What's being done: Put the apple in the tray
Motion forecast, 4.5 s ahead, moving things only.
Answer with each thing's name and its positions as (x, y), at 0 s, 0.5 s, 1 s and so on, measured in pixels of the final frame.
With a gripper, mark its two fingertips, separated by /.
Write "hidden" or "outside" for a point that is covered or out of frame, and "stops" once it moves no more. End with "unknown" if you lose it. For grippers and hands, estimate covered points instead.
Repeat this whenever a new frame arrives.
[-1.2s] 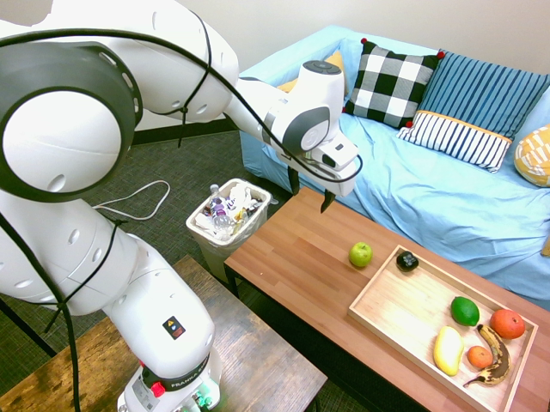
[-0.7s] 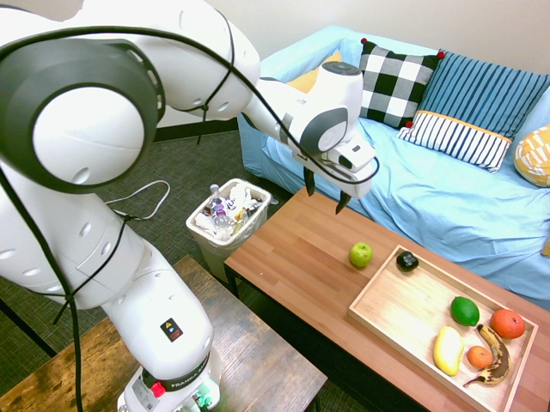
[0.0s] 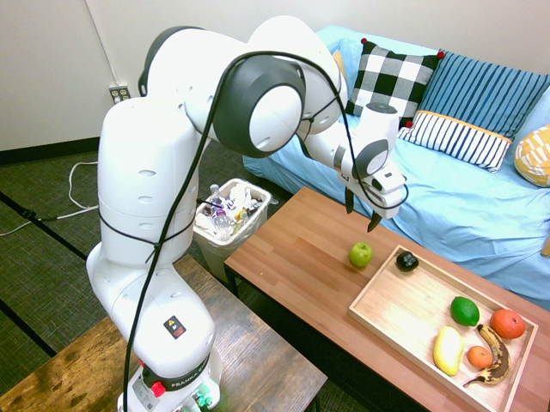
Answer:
green apple: (360, 254) (360, 254) (360, 254) (360, 254) (360, 254) (364, 245) (391, 251) (418, 287) (423, 301) (418, 301)
gripper: (370, 230)/(352, 213) (373, 245)/(357, 228) (373, 257)/(358, 240) (370, 263)/(355, 246) (368, 264)/(353, 247) (368, 258)/(356, 244) (396, 253)/(384, 236) (428, 307)/(416, 286) (425, 315)/(414, 295) (424, 313)/(412, 293)

